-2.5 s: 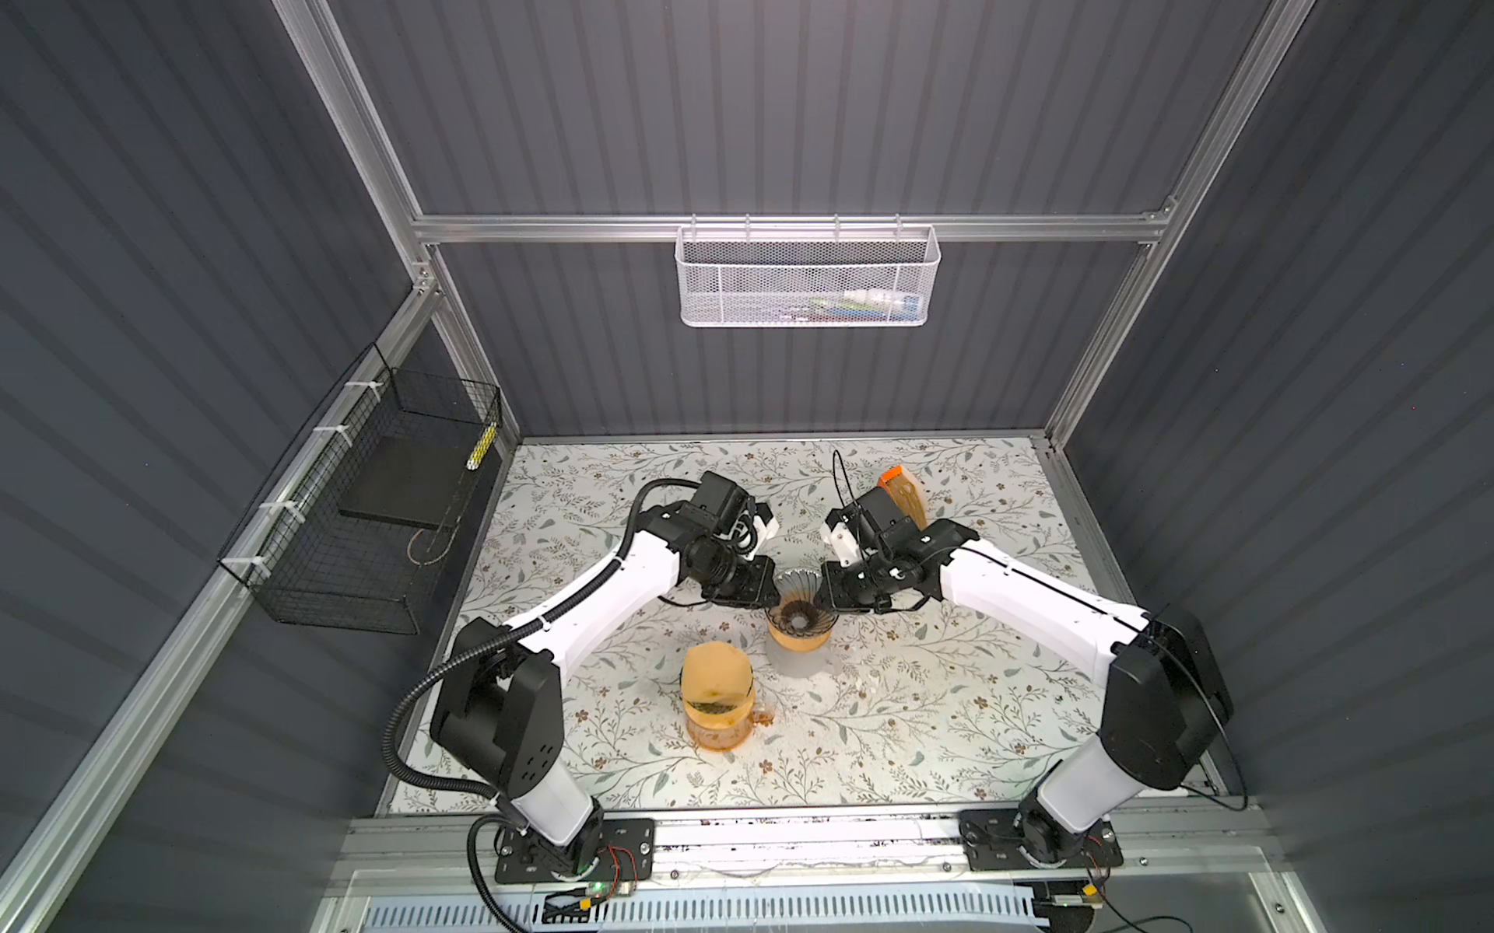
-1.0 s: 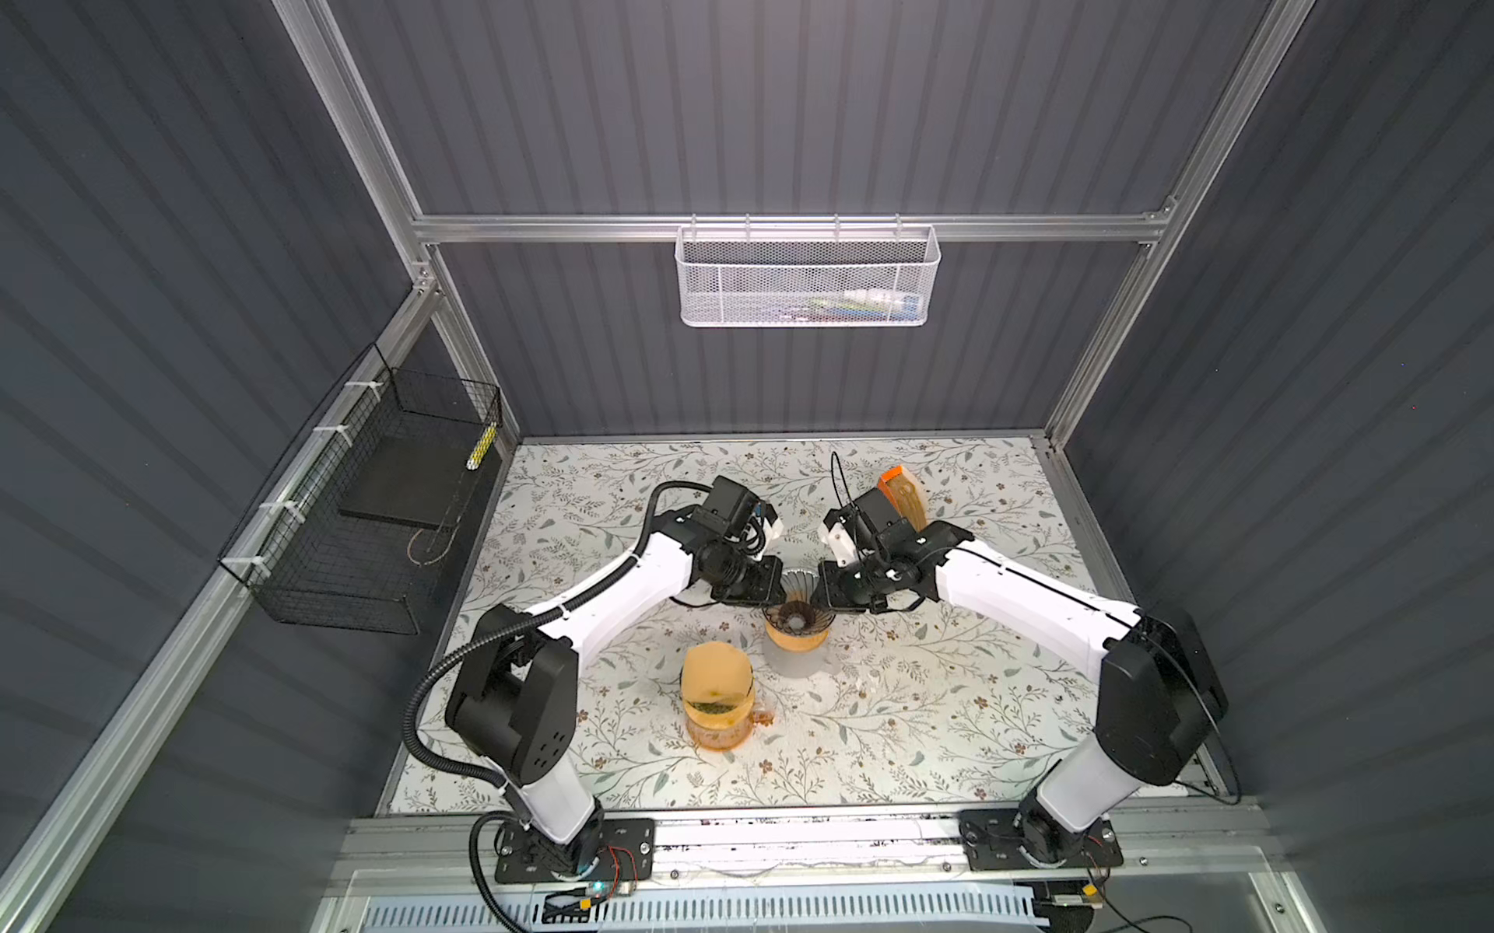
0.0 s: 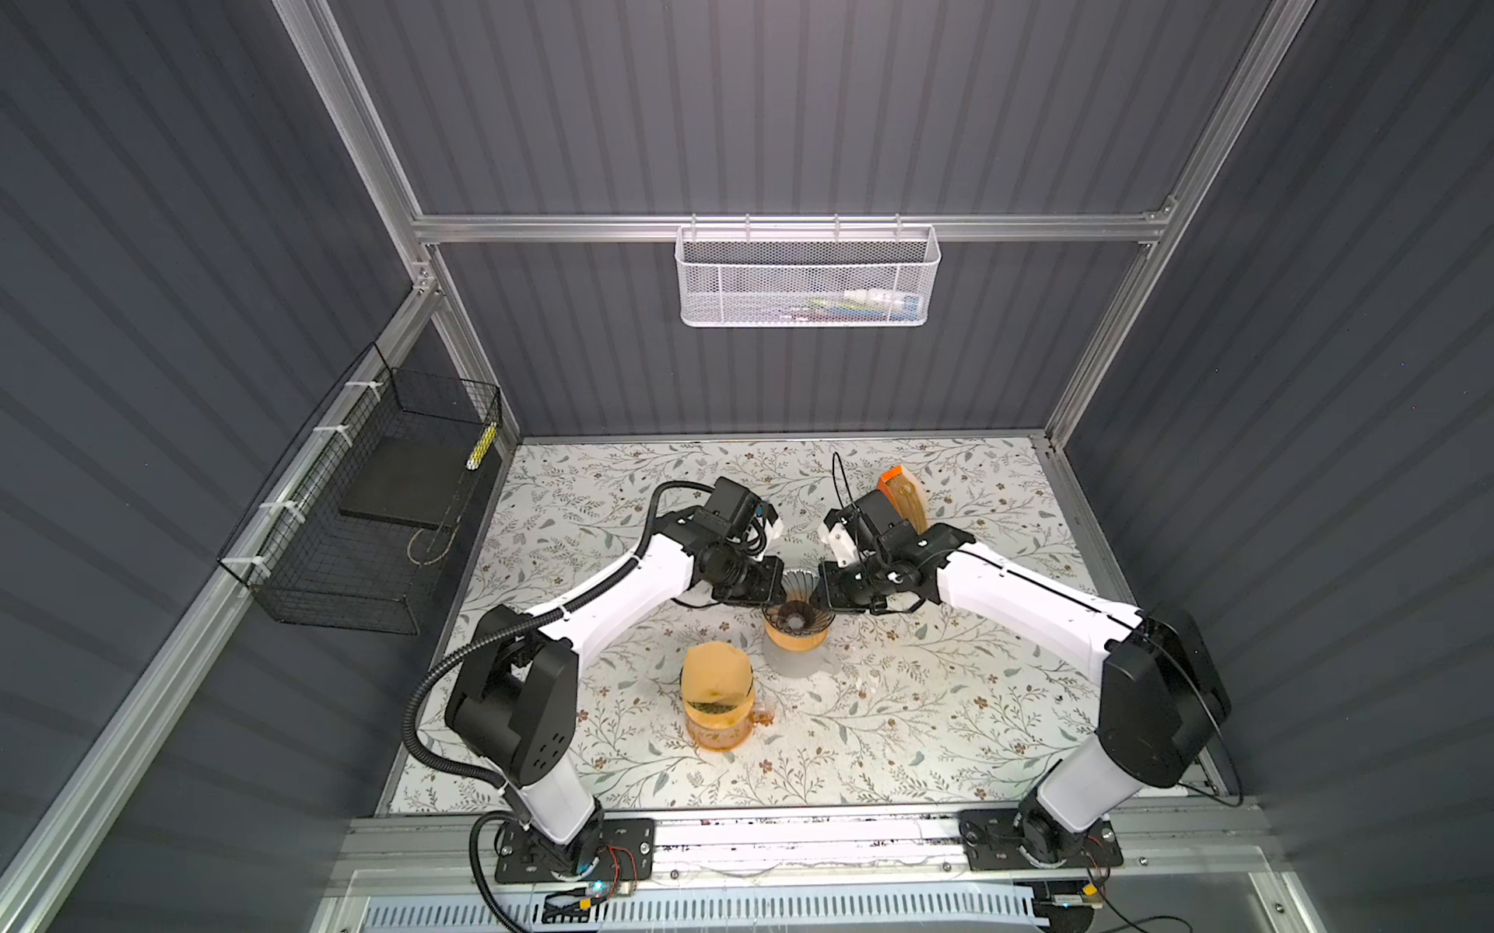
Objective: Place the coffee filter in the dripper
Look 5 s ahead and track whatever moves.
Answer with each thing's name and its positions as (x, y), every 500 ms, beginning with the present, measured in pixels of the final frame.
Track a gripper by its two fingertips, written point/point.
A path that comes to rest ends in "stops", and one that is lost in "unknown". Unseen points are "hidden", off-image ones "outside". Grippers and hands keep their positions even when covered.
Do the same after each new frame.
robot's left gripper: (781, 601)/(785, 601) (780, 600)/(785, 600) (776, 597)/(786, 598) (780, 583)/(790, 583) (781, 582)/(791, 583) (778, 580)/(788, 581) (776, 578)/(787, 579) (775, 580)/(786, 581) (786, 578)/(796, 579) (789, 576)/(798, 576) (780, 557)/(790, 557)
robot's right gripper: (815, 607)/(819, 608) (816, 605)/(819, 605) (819, 602)/(823, 602) (831, 602)/(843, 602) (838, 605)/(853, 605) (837, 598)/(853, 597) (833, 589)/(847, 589) (836, 585)/(855, 584) (868, 557)/(885, 557) (919, 566)/(933, 568) (919, 559)/(926, 560)

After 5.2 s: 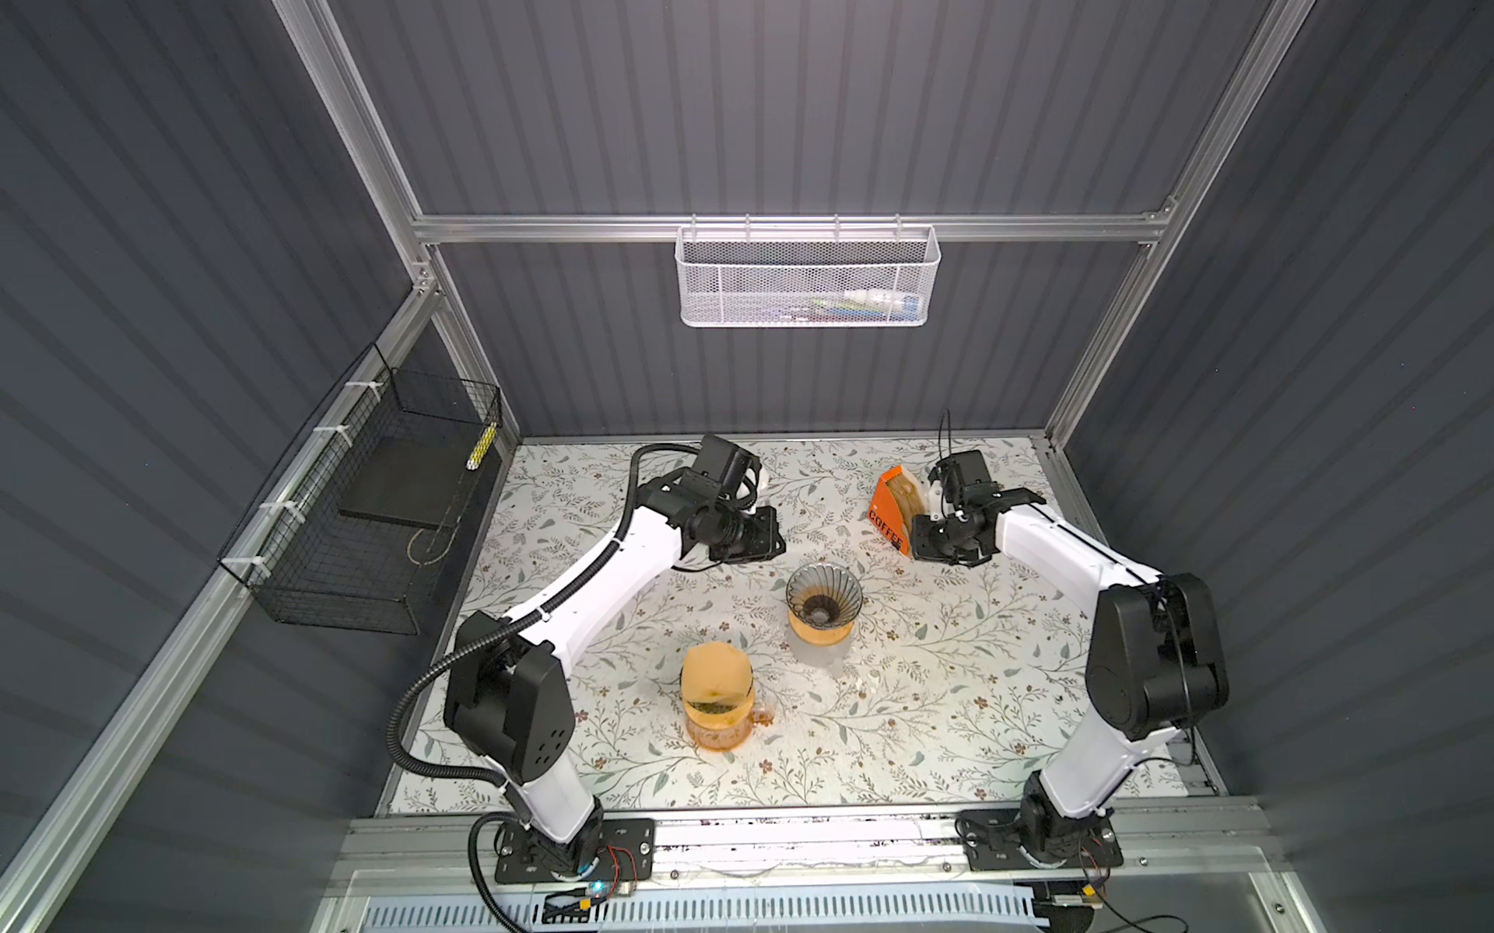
brown paper coffee filter: (910, 508) (910, 508) (910, 508) (910, 508) (910, 508) (910, 508) (910, 510) (914, 521) (917, 534) (914, 546) (901, 560)
robot's left gripper: (773, 548)/(782, 546) (761, 542)/(770, 539) (762, 543)/(771, 540) (763, 544)/(772, 541) (762, 543)/(772, 541) (763, 543)/(772, 541) (763, 547)/(772, 544) (763, 550)/(772, 547) (758, 559)/(767, 556) (752, 554)/(761, 552) (739, 565)/(749, 563)

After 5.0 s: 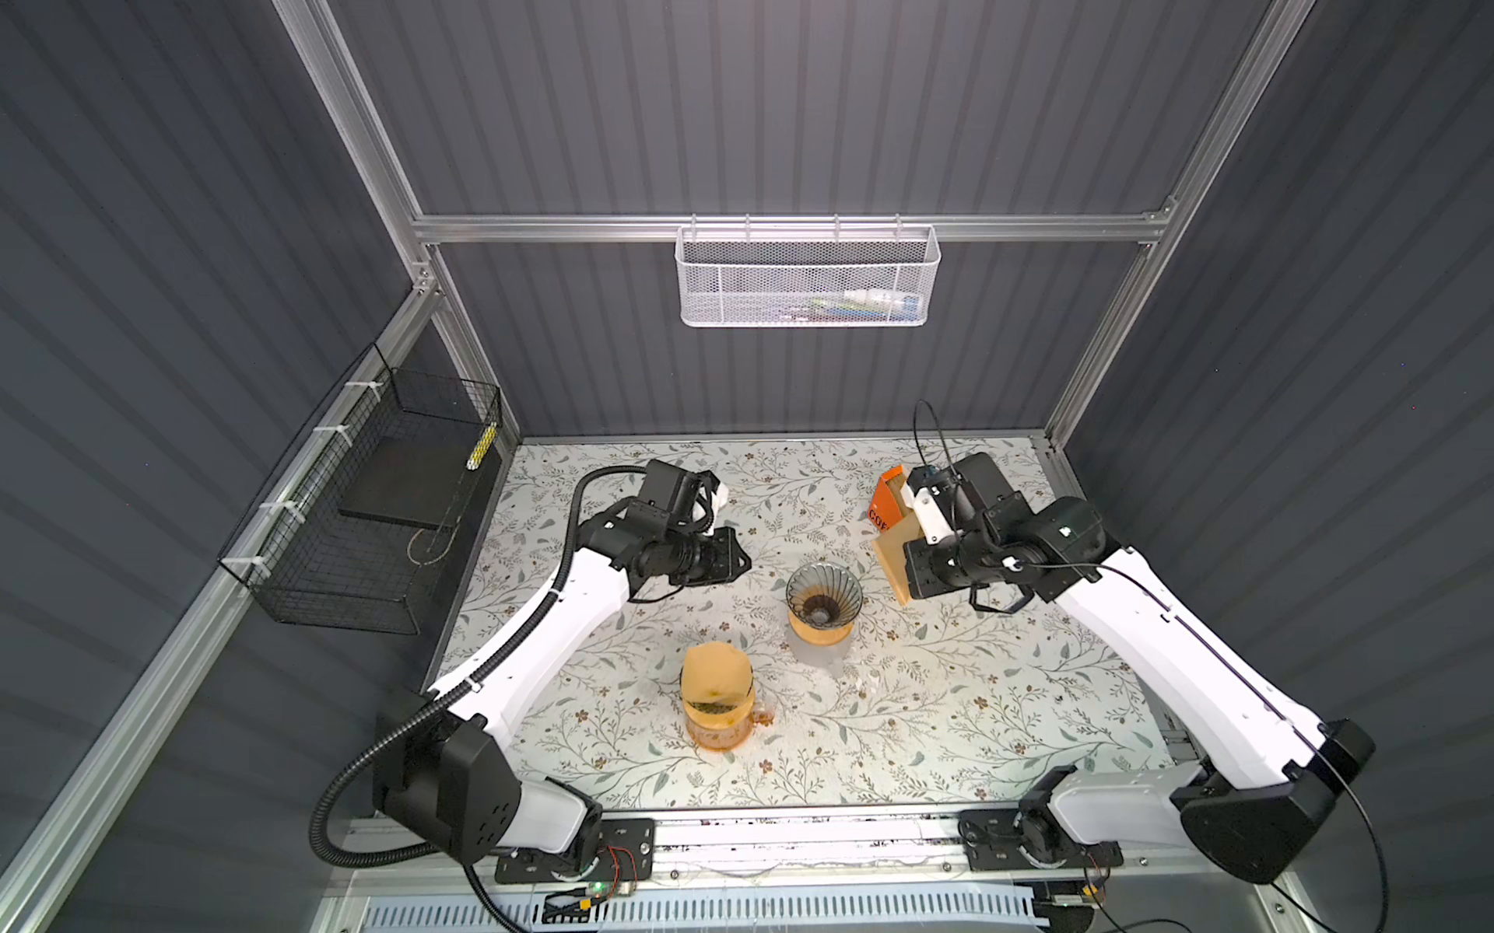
brown paper coffee filter: (901, 560) (864, 590) (847, 599) (837, 601) stops
robot's left gripper: (739, 565)/(749, 563) (729, 566)/(739, 565) (723, 571)/(734, 569) (721, 574)/(733, 573) (729, 568)/(741, 568) (818, 561)/(829, 563) (833, 565)/(843, 567) (824, 577)/(834, 578) (818, 579)/(828, 581) (816, 584)/(826, 586) (812, 591)/(820, 592)
robot's right gripper: (909, 570)/(910, 570) (874, 595)/(875, 595) (853, 597)/(854, 597) (837, 594)/(843, 592) (820, 577)/(836, 570) (878, 588)/(894, 588) (865, 575)/(879, 575) (861, 576)/(876, 577) (842, 579)/(856, 578) stops

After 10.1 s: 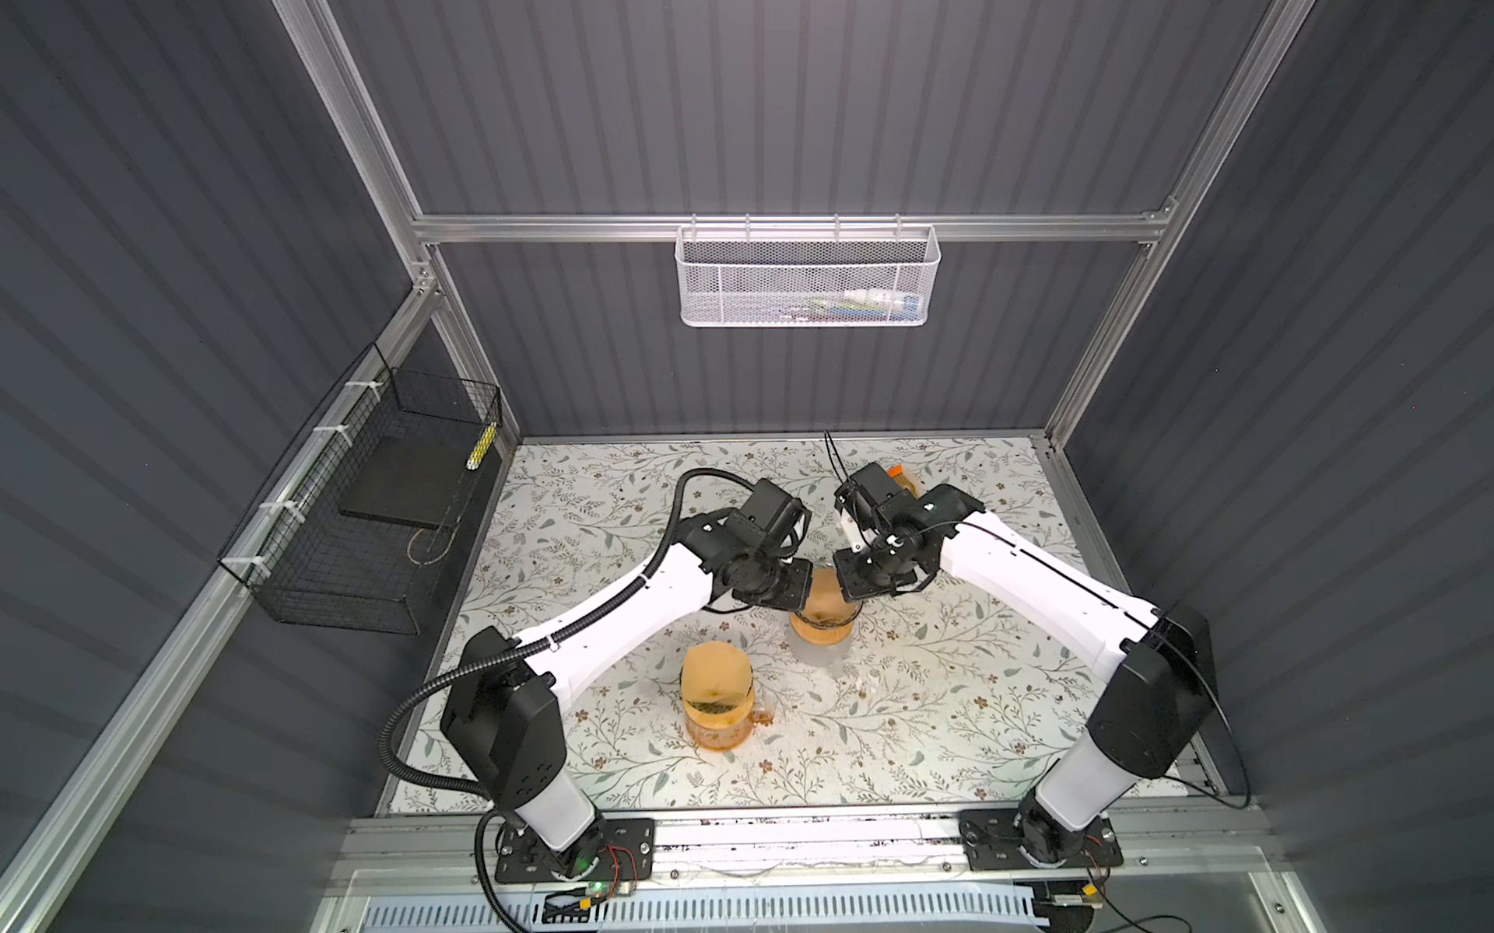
robot's left gripper: (798, 595)/(805, 596) (798, 595)/(805, 597) (798, 595)/(805, 597) (800, 589)/(807, 590) (752, 526)/(808, 532) (645, 501)/(711, 498) (557, 537)/(619, 521) (548, 580)/(607, 567) (563, 574)/(619, 564) (575, 570)/(629, 563) (575, 571)/(630, 563)
robot's right gripper: (850, 589)/(850, 588) (850, 586)/(853, 585) (851, 581)/(858, 580) (853, 577)/(860, 576) (854, 563)/(903, 554) (944, 539)/(1008, 546) (982, 555)/(1044, 570) (982, 561)/(1041, 576) (976, 553)/(1035, 564) stops

